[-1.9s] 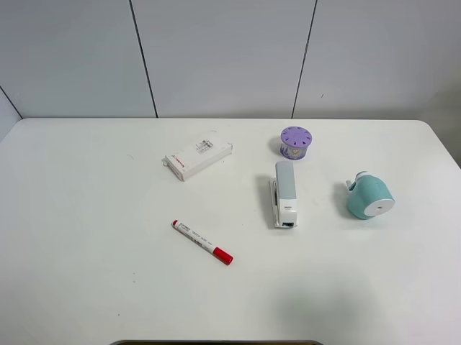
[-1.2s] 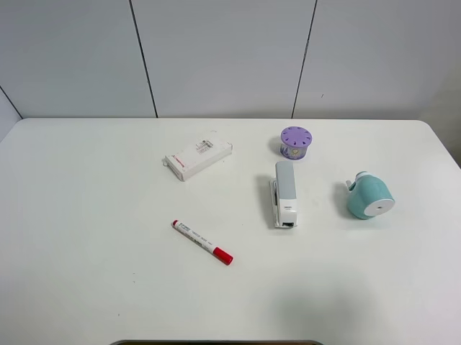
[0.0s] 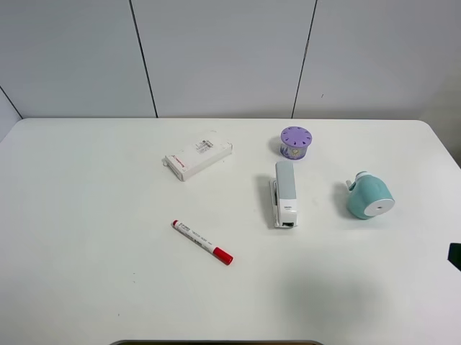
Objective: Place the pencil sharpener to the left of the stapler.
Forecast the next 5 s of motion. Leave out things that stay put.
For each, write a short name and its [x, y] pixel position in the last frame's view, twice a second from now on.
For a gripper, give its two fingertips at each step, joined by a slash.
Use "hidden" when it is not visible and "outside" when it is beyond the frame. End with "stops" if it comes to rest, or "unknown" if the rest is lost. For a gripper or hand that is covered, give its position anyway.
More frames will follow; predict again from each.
black robot gripper: outside outside [422, 170]/[458, 171] [391, 171]/[446, 171] [371, 179]/[431, 178] [359, 192]/[415, 189] [346, 205]/[399, 200] [342, 209]/[395, 204] [341, 211]/[394, 206] [346, 211]/[391, 205] [349, 211]/[390, 205]

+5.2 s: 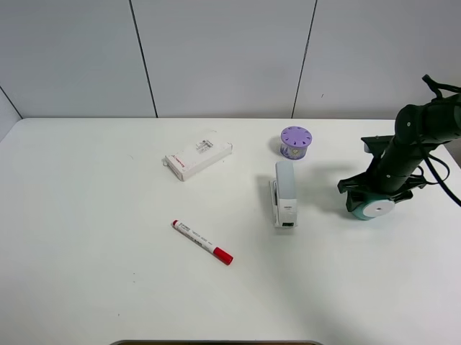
teal pencil sharpener: [370, 197] [370, 196] [375, 180] [378, 157] [344, 141] [298, 131] [254, 143] [231, 162] [228, 176] [226, 189] [226, 189]
black robot gripper: [349, 211]/[390, 205] [349, 211]/[390, 204] [352, 195]/[396, 189] [352, 169]/[401, 167] [317, 153]/[366, 151] [272, 143]/[319, 139] [230, 156]/[273, 150] [209, 176]/[248, 169] [208, 190]/[246, 184] [207, 203]/[243, 198] [207, 203]/[243, 198]

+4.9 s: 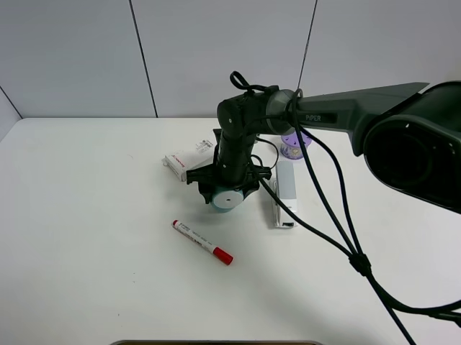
black robot gripper: [207, 203]/[243, 198] [207, 203]/[243, 198] [207, 203]/[243, 198] [202, 203]/[244, 201] [199, 204]/[247, 201] [199, 187]/[249, 183] [215, 149]/[272, 144] [283, 114]/[344, 108] [334, 88]/[400, 80] outside outside

